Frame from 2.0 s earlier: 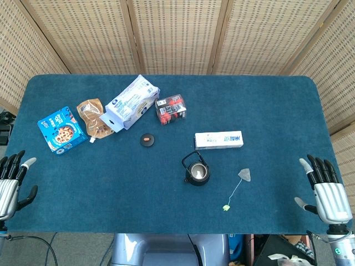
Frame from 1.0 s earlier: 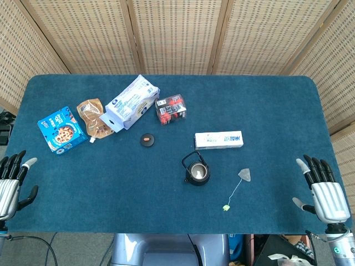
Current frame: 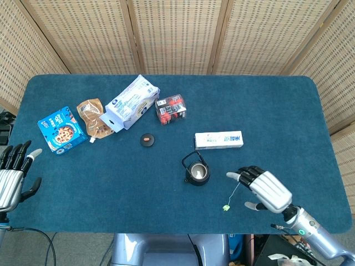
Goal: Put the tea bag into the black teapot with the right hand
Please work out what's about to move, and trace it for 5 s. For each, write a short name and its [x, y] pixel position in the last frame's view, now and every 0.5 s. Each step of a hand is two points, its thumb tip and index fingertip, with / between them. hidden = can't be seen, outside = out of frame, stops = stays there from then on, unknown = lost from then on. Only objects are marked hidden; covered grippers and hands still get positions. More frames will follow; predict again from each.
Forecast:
left robot hand: [39, 178]/[41, 150] [39, 176]/[42, 148] [41, 176]/[43, 148] [43, 176]/[45, 148] [45, 177]/[49, 149] [47, 177]/[51, 149] [49, 177]/[53, 149] stops
right robot hand: [246, 204]/[227, 174] [232, 215]/[209, 196] [230, 216]/[210, 202] [230, 214]/[212, 202] [230, 211]/[217, 202] [232, 210]/[220, 203] [234, 211]/[223, 204] [233, 209]/[223, 204] [233, 209]/[224, 204] [232, 210]/[224, 205] [230, 209]/[223, 206]

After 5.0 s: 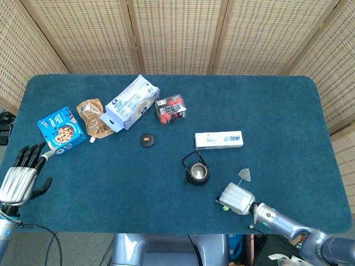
tea bag with string and tag: [244, 176] [244, 176] [244, 176] [244, 176] [244, 177] [242, 178] hidden [221, 179] [213, 175] [206, 177] [204, 176]
left robot hand: [50, 178]/[55, 151] [50, 179]/[54, 152] [50, 180]/[54, 152] [51, 180]/[55, 153] [51, 179]/[55, 152] [51, 178]/[55, 151] [49, 176]/[52, 148] [46, 174]/[48, 146] [45, 175]/[47, 147] [44, 177]/[46, 149] [44, 179]/[46, 151]
right robot hand: [230, 209]/[223, 206] [227, 210]/[224, 208] [227, 211]/[224, 209] [226, 211]/[224, 209] [226, 210]/[224, 208] [226, 201]/[223, 198] [223, 185]/[220, 181] [221, 180]/[218, 176] [217, 173]/[214, 168] [214, 167]/[211, 163] [213, 166]/[210, 162]

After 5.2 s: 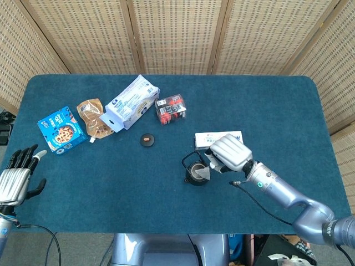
left robot hand: [44, 180]/[46, 151] [44, 181]/[45, 152] [45, 182]/[48, 154] [45, 181]/[47, 153] [45, 181]/[47, 152] [44, 178]/[46, 149] [45, 174]/[47, 144] [46, 174]/[48, 143] [45, 175]/[48, 144] [45, 176]/[47, 146] [44, 178]/[46, 147]
right robot hand: [212, 167]/[210, 163] [209, 168]/[206, 164] [211, 175]/[209, 171] [214, 182]/[210, 179] [219, 183]/[202, 169] [218, 182]/[197, 166] [213, 182]/[197, 170] [213, 182]/[199, 171] [215, 181]/[202, 170] [216, 181]/[203, 169] [216, 180]/[201, 167]

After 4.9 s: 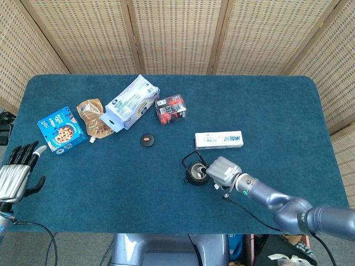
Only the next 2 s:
left robot hand: [44, 177]/[46, 147] [44, 180]/[45, 149] [44, 181]/[44, 150] [51, 183]/[52, 154] [55, 190]/[57, 160]
right robot hand: [215, 182]/[200, 169] [222, 173]/[204, 157] [241, 170]/[227, 140] [268, 173]/[270, 139] [280, 183]/[282, 151]

